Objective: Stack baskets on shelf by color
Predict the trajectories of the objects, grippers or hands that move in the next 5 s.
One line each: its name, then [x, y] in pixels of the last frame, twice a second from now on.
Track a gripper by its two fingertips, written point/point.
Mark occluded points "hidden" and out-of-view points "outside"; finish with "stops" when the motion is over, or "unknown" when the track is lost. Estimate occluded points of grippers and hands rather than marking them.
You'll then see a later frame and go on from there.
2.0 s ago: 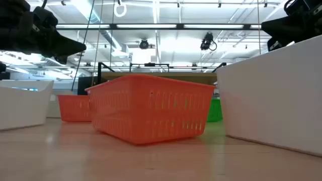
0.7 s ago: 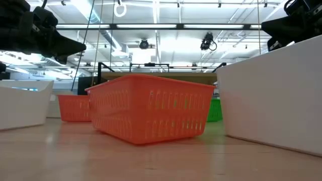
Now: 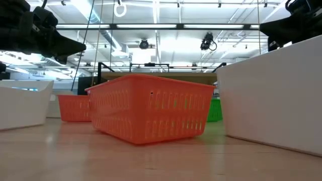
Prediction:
white plastic bin with handle slots: [280, 96] [280, 96] [280, 96] [280, 96] [280, 96] [280, 96] [280, 96] [280, 96] [280, 96] [281, 95] [273, 62]
robot's left gripper: [86, 49]/[86, 48] [87, 44]/[86, 43] [88, 33]/[86, 28] [89, 39]/[88, 29] [93, 34]/[94, 25] [103, 39]/[105, 31] [103, 39]/[103, 31] [101, 39]/[100, 28] [98, 36]/[96, 23] stops
robot's right gripper: [258, 29]/[257, 29] [258, 14]/[257, 15] [259, 10]/[258, 11] [248, 17]/[247, 22] [225, 5]/[221, 14] [255, 19]/[242, 33] outside outside outside outside outside

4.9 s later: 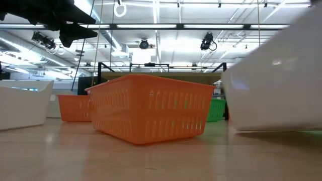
white plastic bin with handle slots: [287, 75] [217, 10] [197, 32] [194, 53] [198, 62] stops
robot's left gripper: [98, 35]/[96, 23] [97, 32]/[95, 19] [97, 31]/[94, 19] [97, 31]/[94, 18] [97, 30]/[95, 18] [98, 30]/[95, 18] [98, 30]/[95, 18] [98, 30]/[95, 17] [97, 33]/[94, 21] stops
robot's right gripper: outside [230, 0]/[230, 0] [198, 30]/[198, 30] [197, 48]/[197, 48] [201, 56]/[201, 57] [195, 43]/[194, 45] [184, 16]/[184, 21] [184, 64]/[187, 66] [175, 83]/[180, 84] [176, 98]/[181, 98] [176, 107]/[180, 106]

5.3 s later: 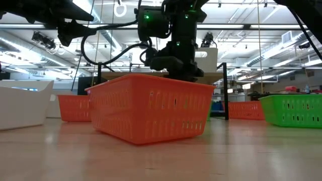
green slotted basket: [187, 111] [169, 72] [148, 25] [149, 35] [150, 45] [151, 54] [154, 62] [157, 65] [158, 65] stops
robot's left gripper: [97, 33]/[94, 20] [97, 33]/[94, 20] [97, 33]/[94, 20] [97, 33]/[94, 20] [97, 33]/[94, 20] [96, 33]/[94, 20] [96, 34]/[94, 21] [96, 34]/[94, 21] [96, 34]/[94, 21] [96, 33]/[94, 21] [100, 50]/[99, 41]
robot's right gripper: [179, 106]/[180, 106] [188, 72]/[188, 73] [152, 5]/[152, 6] [152, 27]/[152, 27] [150, 34]/[150, 34] [153, 49]/[153, 49] [154, 61]/[155, 61] [157, 64]/[158, 64] [159, 64]/[159, 63] [159, 45]/[160, 44] [178, 6]/[177, 14]

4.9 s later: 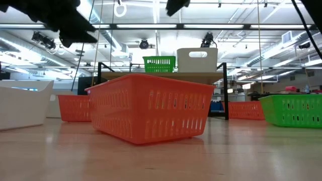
orange slotted basket: [84, 108] [84, 108] [84, 108] [82, 108] [94, 88] [109, 64] [119, 54] [122, 62] stops
white plastic bin with handle slots: [18, 105] [18, 105] [17, 105] [13, 104] stops
robot's left gripper: [98, 44]/[96, 34] [88, 70]/[88, 67] [81, 94]/[78, 97] [77, 110]/[75, 111] [87, 68]/[87, 68] [103, 40]/[103, 40] [112, 52]/[112, 52] [116, 62]/[116, 62] [119, 67]/[119, 67] [115, 65]/[114, 65] [115, 64]/[115, 65]
robot's right gripper: [170, 9]/[170, 15] outside outside outside outside stops

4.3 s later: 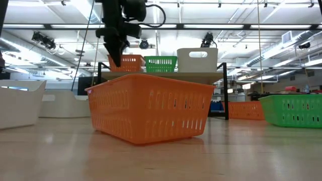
robot's left gripper: [117, 66]/[117, 66] [115, 64]/[114, 64] [114, 65]/[114, 65] [114, 64]/[114, 64] [114, 64]/[113, 64] [119, 45]/[118, 44] outside outside outside outside outside
robot's right gripper: outside outside outside outside outside outside outside outside/[184, 5] [234, 59]/[221, 65] [233, 68]/[229, 69] [148, 61]/[152, 64]

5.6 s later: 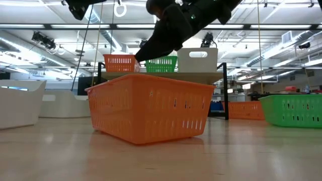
green slotted basket: hidden hidden hidden hidden hidden hidden hidden hidden [143, 47] [151, 29] [158, 11]
robot's left gripper: [108, 1]/outside outside [120, 4]/outside [119, 11]/[120, 3] [119, 7]/outside [120, 2]/outside outside outside stops
robot's right gripper: [136, 57]/[136, 59] [147, 76]/[149, 76] [144, 73]/[146, 74] [133, 81]/[137, 81] [136, 92]/[140, 91] [139, 95]/[144, 94] [139, 111]/[144, 109] [143, 112]/[143, 112] [136, 82]/[136, 82] outside [152, 30]/[152, 30]

